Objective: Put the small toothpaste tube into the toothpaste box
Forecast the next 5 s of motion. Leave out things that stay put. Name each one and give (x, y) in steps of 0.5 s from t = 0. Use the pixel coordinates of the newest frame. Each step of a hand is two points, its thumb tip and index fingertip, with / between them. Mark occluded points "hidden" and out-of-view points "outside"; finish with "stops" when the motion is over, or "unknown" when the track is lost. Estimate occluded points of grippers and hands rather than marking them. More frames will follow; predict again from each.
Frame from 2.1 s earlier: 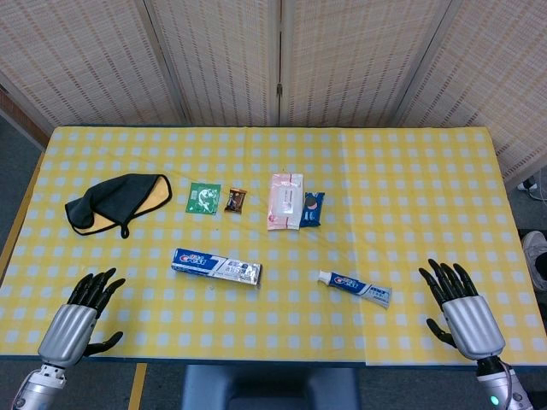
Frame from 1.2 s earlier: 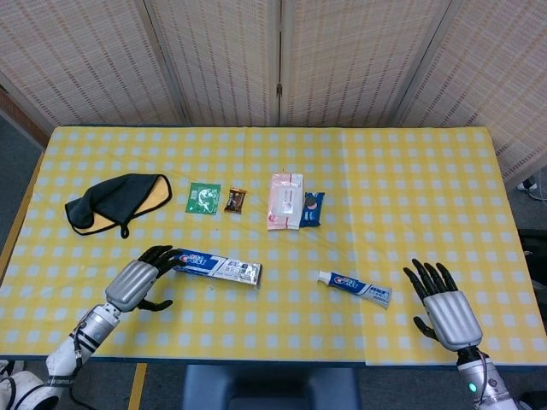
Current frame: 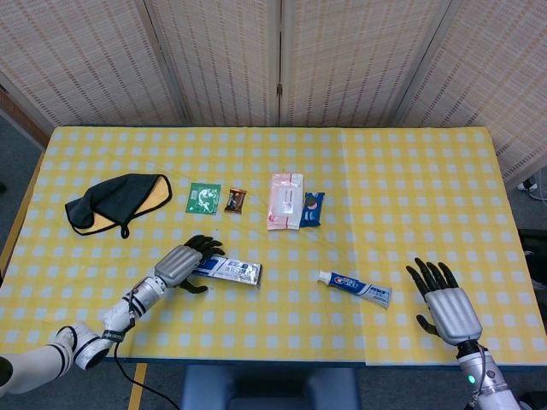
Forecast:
blue and silver toothpaste box: (216, 267) (211, 274) (205, 277) (197, 280) (188, 278) (180, 275) (177, 273) (178, 273) (183, 272) (196, 273) (213, 274)
small toothpaste tube with white cap: (356, 287) (356, 287) (356, 287) (356, 287) (356, 287) (355, 287) (353, 287) (347, 281) (334, 266) (319, 248) (303, 230)
left robot hand: (207, 288)/(225, 254) (205, 287)/(214, 263) (199, 290)/(207, 264) (190, 293)/(198, 266) (181, 291)/(189, 264) (175, 288)/(182, 261) (172, 287)/(179, 260) (172, 288)/(179, 260) (178, 287)/(182, 259) (194, 289)/(195, 259) (211, 292)/(209, 259)
right robot hand: (418, 316)/(407, 266) (416, 317)/(403, 268) (401, 314)/(388, 273) (375, 303)/(367, 275) (352, 295)/(347, 271) (338, 292)/(334, 271) (335, 290)/(332, 272) (332, 283)/(330, 267) (329, 269)/(331, 249) (324, 250)/(332, 223) (312, 232)/(322, 209)

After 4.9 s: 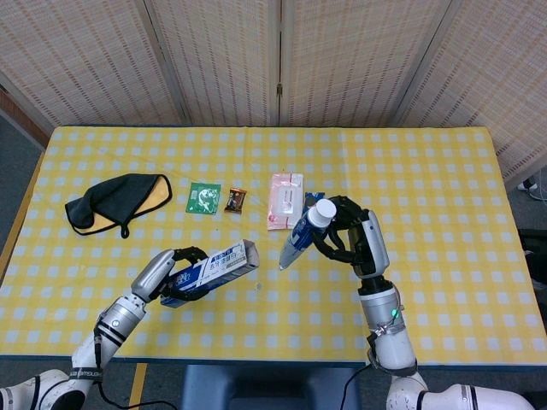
blue and silver toothpaste box: (209, 273) (222, 275) (230, 274) (232, 265) (231, 257) (229, 251) (230, 250) (234, 251) (231, 246) (222, 235) (206, 225)
small toothpaste tube with white cap: (305, 232) (295, 224) (286, 223) (284, 222) (289, 218) (291, 214) (288, 214) (268, 226) (262, 230) (250, 223) (224, 207)
left robot hand: (208, 290)/(206, 258) (221, 294)/(218, 260) (229, 291)/(227, 258) (232, 284)/(228, 249) (230, 277)/(225, 243) (227, 272)/(220, 237) (227, 272)/(220, 237) (232, 272)/(226, 237) (228, 268)/(222, 233) (219, 261)/(210, 223) (205, 250)/(192, 211)
right robot hand: (314, 236)/(323, 211) (305, 225)/(315, 205) (295, 222)/(305, 205) (292, 223)/(304, 206) (302, 218)/(311, 201) (305, 214)/(315, 201) (303, 213)/(313, 201) (283, 227)/(294, 213) (280, 232)/(284, 210) (288, 235)/(280, 207) (307, 235)/(293, 220)

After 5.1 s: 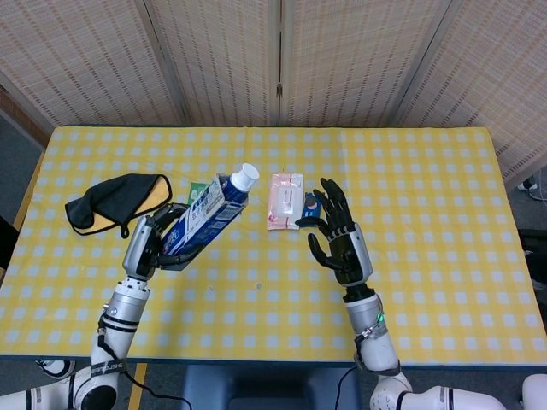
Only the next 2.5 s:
blue and silver toothpaste box: (203, 223) (208, 234) (207, 261) (204, 295) (211, 305) (215, 304)
small toothpaste tube with white cap: (219, 204) (206, 237) hidden hidden hidden hidden
left robot hand: (203, 248)/(189, 208) (207, 262)/(196, 222) (202, 281)/(197, 251) (198, 308)/(200, 282) (202, 317)/(205, 290) (207, 316)/(213, 279)
right robot hand: (310, 235)/(296, 223) (336, 229)/(322, 214) (337, 253)/(335, 225) (357, 285)/(350, 237) (380, 296)/(372, 250) (381, 296)/(374, 251)

